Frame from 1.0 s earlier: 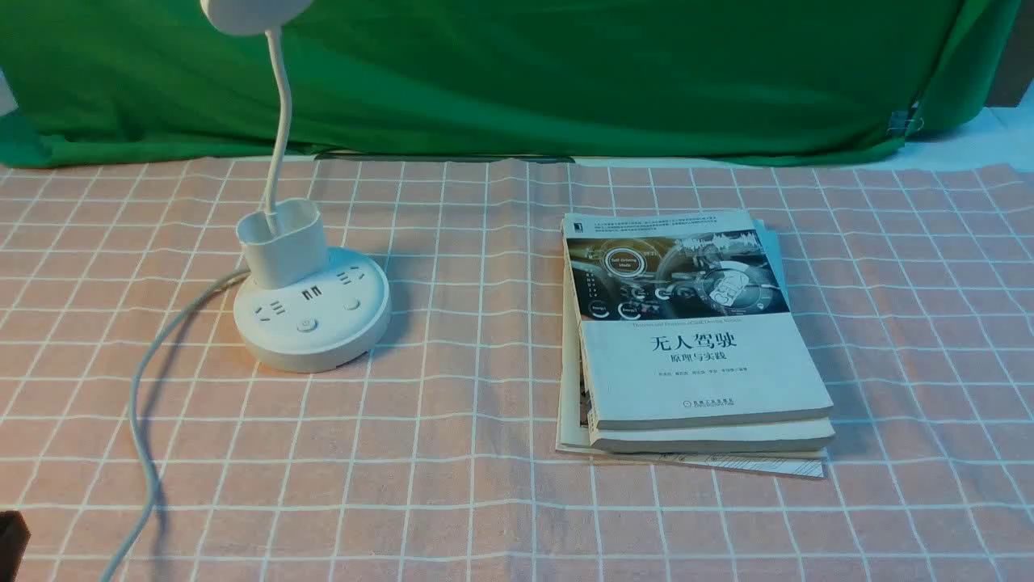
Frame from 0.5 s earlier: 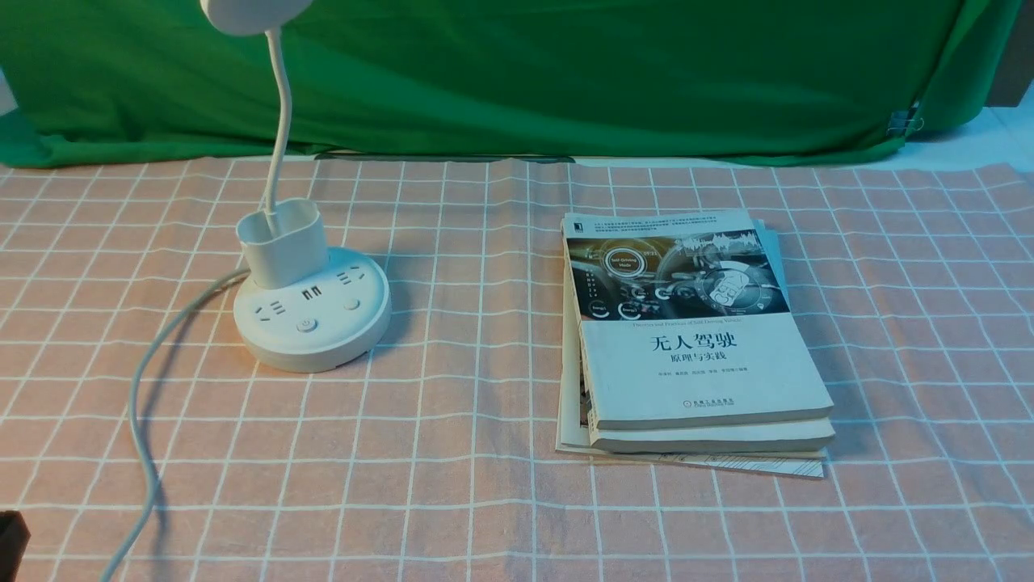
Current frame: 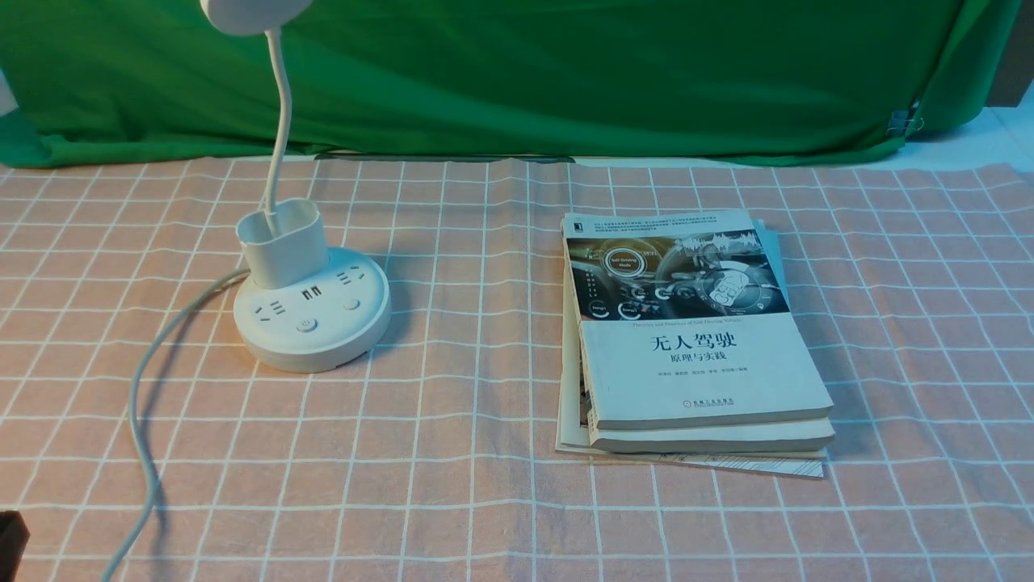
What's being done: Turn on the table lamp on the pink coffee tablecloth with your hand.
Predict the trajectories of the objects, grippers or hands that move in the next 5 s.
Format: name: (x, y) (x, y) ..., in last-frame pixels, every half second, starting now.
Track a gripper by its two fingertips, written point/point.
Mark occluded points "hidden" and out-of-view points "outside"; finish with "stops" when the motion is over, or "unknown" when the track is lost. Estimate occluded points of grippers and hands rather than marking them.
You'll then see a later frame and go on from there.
robot's left gripper: (1, 530)/(5, 530) outside outside outside (235, 391)/(238, 390) (336, 283)/(339, 283) (349, 296)/(352, 296) (359, 297)/(362, 297) (363, 303)/(365, 303) (345, 319)/(347, 319) (226, 345)/(229, 344)

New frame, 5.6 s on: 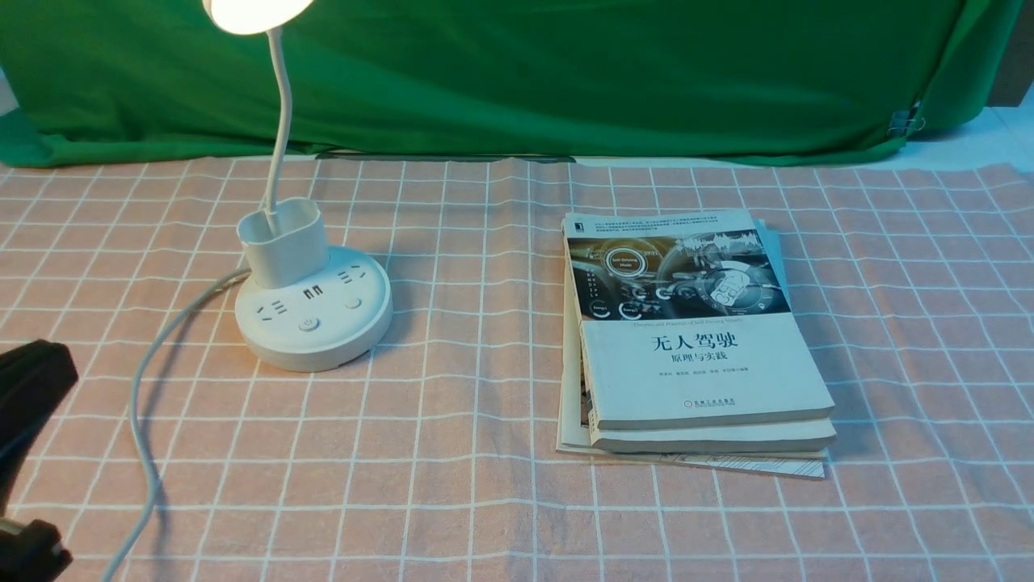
robot's left gripper: (49, 361)/(54, 363) outside outside (9, 530)/(13, 530) stops

